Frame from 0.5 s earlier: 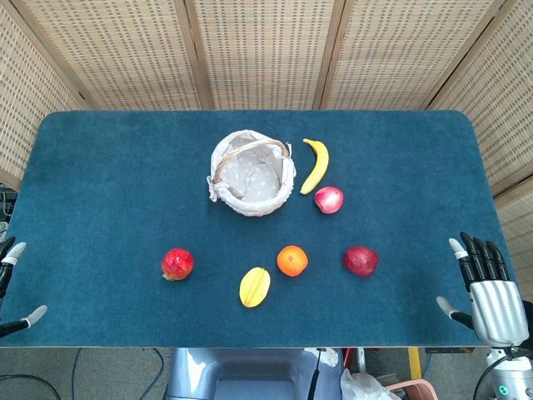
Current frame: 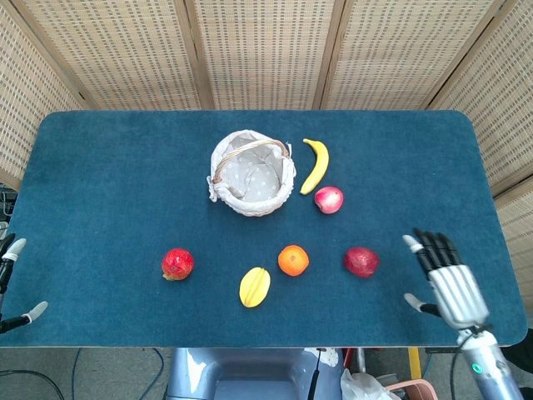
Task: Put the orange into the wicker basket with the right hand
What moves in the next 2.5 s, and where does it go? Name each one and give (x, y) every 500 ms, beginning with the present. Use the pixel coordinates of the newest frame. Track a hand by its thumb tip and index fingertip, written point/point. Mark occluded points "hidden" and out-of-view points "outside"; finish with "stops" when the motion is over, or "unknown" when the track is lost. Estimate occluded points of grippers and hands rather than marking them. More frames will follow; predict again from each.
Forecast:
orange: (292, 261) (292, 261) (293, 263) (284, 227) (270, 186) (263, 173)
left robot hand: (46, 303)/(24, 240) (48, 296)/(27, 233) (48, 292)/(25, 230) (44, 289)/(19, 226) (44, 285)/(21, 222) (45, 284)/(21, 221)
right robot hand: (406, 296)/(406, 237) (337, 292)/(315, 243) (303, 285)/(279, 247) (287, 245)/(271, 210) (273, 207)/(261, 167) (268, 198)/(259, 150)

